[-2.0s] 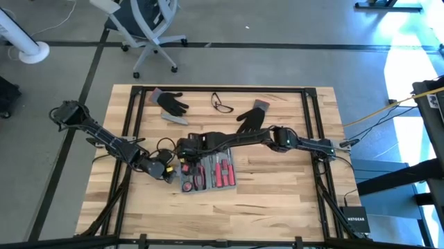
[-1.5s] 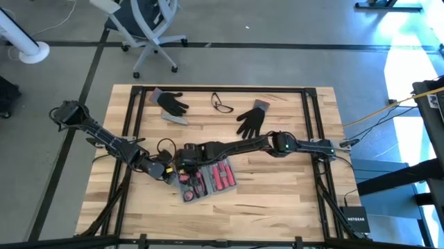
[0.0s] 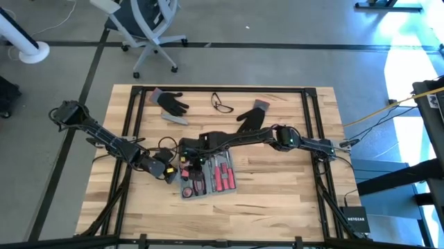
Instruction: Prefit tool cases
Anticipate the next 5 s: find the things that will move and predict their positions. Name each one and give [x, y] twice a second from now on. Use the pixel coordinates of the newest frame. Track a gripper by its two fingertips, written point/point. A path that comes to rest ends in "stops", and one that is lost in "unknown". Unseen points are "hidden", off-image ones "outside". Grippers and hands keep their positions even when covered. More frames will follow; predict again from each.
hex key set in pink holder: [185, 175] [185, 175] [185, 176] hidden hidden hidden [192, 176] [194, 176] [194, 176] [194, 176] hidden
robot's left gripper: [178, 171]/[178, 171] [178, 171]/[178, 171] [178, 171]/[178, 171] [179, 170]/[179, 170] [180, 169]/[180, 169] [180, 166]/[180, 166] [176, 166]/[176, 166] [181, 159]/[181, 159] [192, 164]/[192, 164] [188, 171]/[188, 171] [188, 174]/[188, 174]
robot's right gripper: [190, 172]/[191, 165] [190, 176]/[189, 167] [190, 172]/[189, 162] [183, 170]/[183, 169] [182, 171]/[182, 171] [187, 177]/[187, 177] [202, 164]/[202, 164] [226, 170]/[226, 170] [221, 170]/[221, 170] [227, 173]/[227, 173] [226, 171]/[226, 171]

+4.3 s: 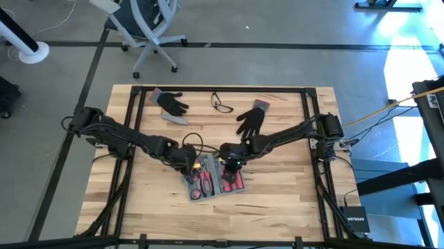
hex key set in pink holder: [194, 176] hidden hidden hidden [196, 188] [197, 190] [199, 188] [199, 187] [199, 187] [199, 187] hidden
robot's left gripper: [192, 170]/[192, 170] [188, 171]/[188, 171] [187, 177]/[187, 177] [192, 184]/[192, 184] [194, 192]/[194, 192] [195, 193]/[195, 193] [172, 172]/[172, 172] [181, 179]/[181, 179] [185, 188]/[185, 188] [186, 186]/[186, 186] [189, 187]/[189, 187]
robot's right gripper: [224, 171]/[224, 171] [226, 172]/[226, 172] [225, 171]/[225, 171] [224, 169]/[224, 169] [223, 167]/[223, 167] [222, 172]/[222, 172] [226, 156]/[226, 156] [216, 182]/[216, 182] [202, 198]/[202, 198] [203, 198]/[203, 198] [197, 189]/[197, 189]

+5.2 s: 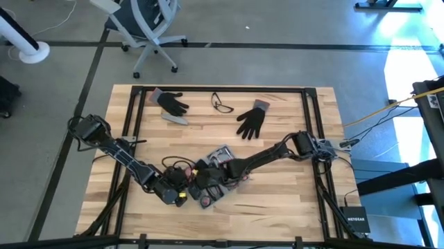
robot's left gripper: [189, 188]/[189, 188] [185, 186]/[185, 186] [182, 173]/[182, 173] [190, 163]/[190, 163] [178, 180]/[178, 180] [179, 188]/[179, 188] [182, 186]/[182, 186] stops
robot's right gripper: [192, 184]/[192, 184] [201, 176]/[201, 176] [217, 160]/[217, 160] [206, 169]/[206, 169] [203, 178]/[203, 170] [199, 179]/[197, 170] [201, 187]/[200, 178] [201, 190]/[199, 183] [200, 191]/[198, 186] [200, 193]/[198, 188] [199, 189]/[199, 189]

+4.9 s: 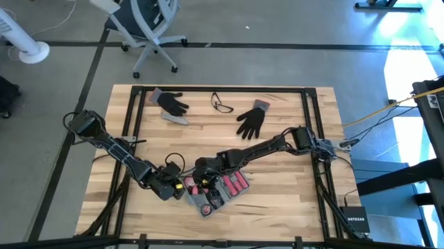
hex key set in pink holder: [197, 190] [200, 188] [213, 181] [210, 187] [204, 195] [206, 200] [197, 198] stops
robot's left gripper: [183, 183]/[183, 183] [182, 182]/[182, 182] [176, 172]/[176, 172] [186, 179]/[186, 179] [182, 179]/[182, 179] [178, 183]/[178, 183] [167, 177]/[167, 177] [162, 181]/[162, 181] [159, 184]/[159, 184] stops
robot's right gripper: [199, 189]/[199, 189] [198, 185]/[198, 185] [215, 179]/[215, 179] [213, 187]/[213, 187] [203, 192]/[203, 192] [207, 198]/[207, 198] [199, 197]/[199, 197] [194, 206]/[194, 206] [195, 199]/[195, 199] [197, 197]/[197, 197] [199, 198]/[199, 198]

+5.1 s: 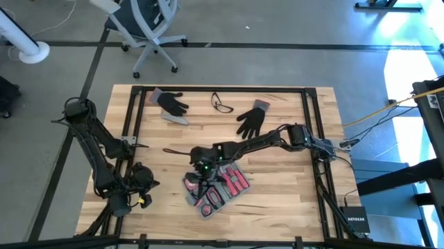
hex key set in pink holder: [196, 199] [197, 197] [196, 194] [196, 194] [196, 194] [200, 202] [192, 185] [192, 185] [192, 185] [193, 187] [194, 190]
robot's left gripper: [160, 184]/[160, 184] [160, 184]/[160, 184] [160, 184]/[160, 184] [166, 179]/[166, 179] [188, 181]/[188, 181] [188, 190]/[188, 190] [186, 164]/[186, 164] [176, 170]/[176, 170] [182, 182]/[182, 182] [184, 179]/[184, 179] [184, 178]/[184, 178]
robot's right gripper: [199, 198]/[199, 198] [198, 195]/[198, 195] [193, 189]/[201, 191] [217, 168]/[218, 168] [207, 187]/[207, 187] [203, 184]/[203, 184] [201, 174]/[201, 174] [197, 175]/[197, 175] [195, 174]/[195, 174] [193, 179]/[193, 179] [194, 180]/[194, 180]

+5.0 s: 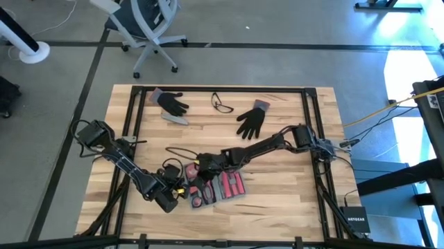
open gray tool case with pink tools: [215, 184] [214, 182] [220, 185] [226, 184] stops
hex key set in pink holder: [194, 190] [193, 190] [198, 191] [204, 186] stops
robot's left gripper: [184, 178]/[184, 178] [180, 173]/[180, 173] [187, 174]/[187, 174] [201, 165]/[201, 165] [195, 163]/[195, 163] [210, 178]/[210, 178] [204, 183]/[204, 183] stops
robot's right gripper: [194, 180]/[194, 180] [194, 183]/[194, 183] [193, 183]/[193, 183] [204, 165]/[204, 165] [210, 160]/[210, 160] [243, 171]/[243, 171] [237, 186]/[237, 186] [236, 188]/[236, 188] [234, 182]/[234, 182] [241, 187]/[241, 187] [236, 181]/[236, 181]

